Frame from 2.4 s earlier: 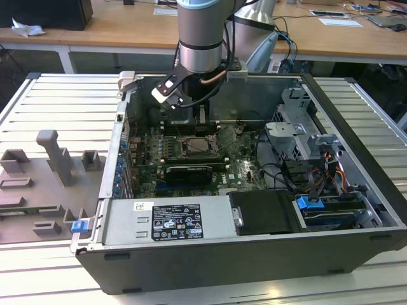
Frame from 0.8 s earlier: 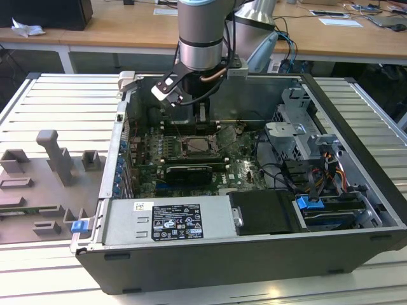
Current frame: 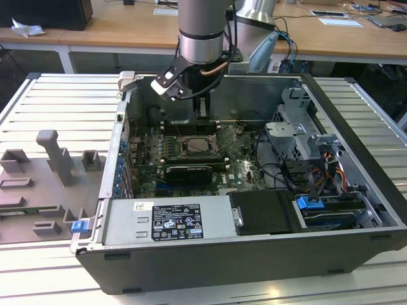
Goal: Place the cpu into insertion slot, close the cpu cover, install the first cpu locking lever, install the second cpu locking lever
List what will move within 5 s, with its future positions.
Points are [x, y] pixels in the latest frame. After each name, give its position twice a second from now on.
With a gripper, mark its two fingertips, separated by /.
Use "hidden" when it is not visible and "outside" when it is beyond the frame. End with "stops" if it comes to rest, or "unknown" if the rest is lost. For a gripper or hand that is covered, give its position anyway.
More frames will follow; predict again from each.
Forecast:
gripper: [201, 131]/[201, 131] [203, 130]/[203, 130] [205, 130]/[205, 130] [209, 130]/[209, 129] [212, 129]/[212, 129] [213, 129]/[213, 129] [214, 129]/[214, 129] stops

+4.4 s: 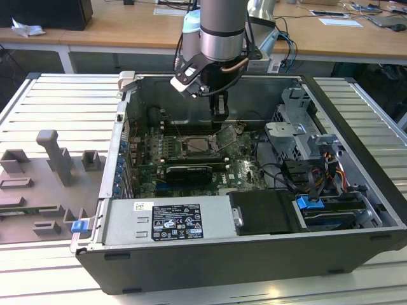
gripper: [216, 129]/[216, 129] [217, 129]/[217, 129] [218, 129]/[218, 129] [218, 129]/[218, 129] [219, 129]/[219, 129] [219, 129]/[219, 129] [219, 129]/[219, 128] [220, 129]/[220, 128] [221, 129]/[221, 128] [223, 129]/[223, 128] [230, 128]/[230, 128]

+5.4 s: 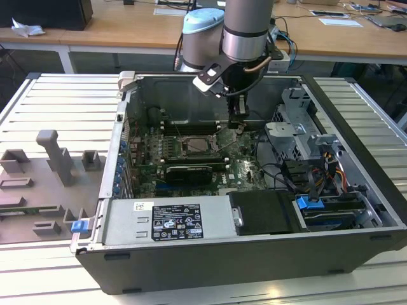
metal CPU socket cover: [225, 138] [225, 138] [225, 138] [225, 138] [225, 138] [224, 138] [223, 137] [223, 137] [221, 136] [218, 135] [216, 135]
gripper: [233, 129]/[233, 128] [235, 130]/[235, 130] [238, 130]/[238, 130] [241, 131]/[241, 131] [244, 131]/[243, 131] [244, 133]/[244, 133] [243, 134]/[243, 134] [239, 134]/[239, 134] [234, 133]/[234, 133] [231, 133]/[230, 133] [228, 133]/[228, 133]

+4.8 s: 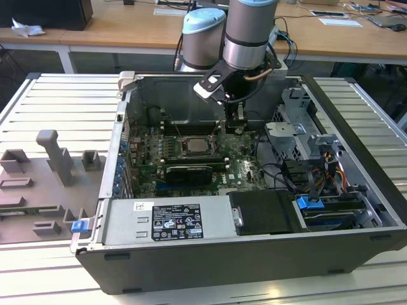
metal CPU socket cover: [217, 135] [214, 135] [209, 138] [200, 144] stops
gripper: [229, 133]/[229, 133] [226, 134]/[226, 133] [218, 134]/[218, 134] [213, 136]/[213, 136] [206, 139]/[206, 138] [202, 139]/[202, 139] [201, 139]/[201, 139] [200, 139]/[200, 139] [199, 139]/[199, 139] [199, 134]/[199, 134] [199, 126]/[199, 126]

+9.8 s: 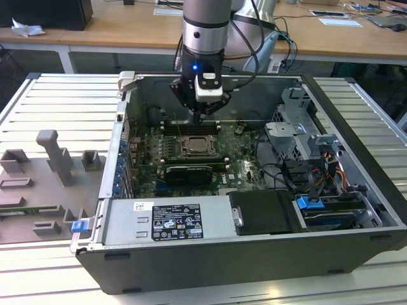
gripper: [198, 125]/[198, 125] [198, 125]/[197, 125] [197, 125]/[197, 125] [196, 126]/[196, 126] [192, 126]/[192, 126] [192, 126]/[191, 126] [185, 127]/[184, 127] [177, 127]/[177, 127] [171, 127]/[171, 127] [168, 124]/[168, 124] [170, 122]/[170, 122]

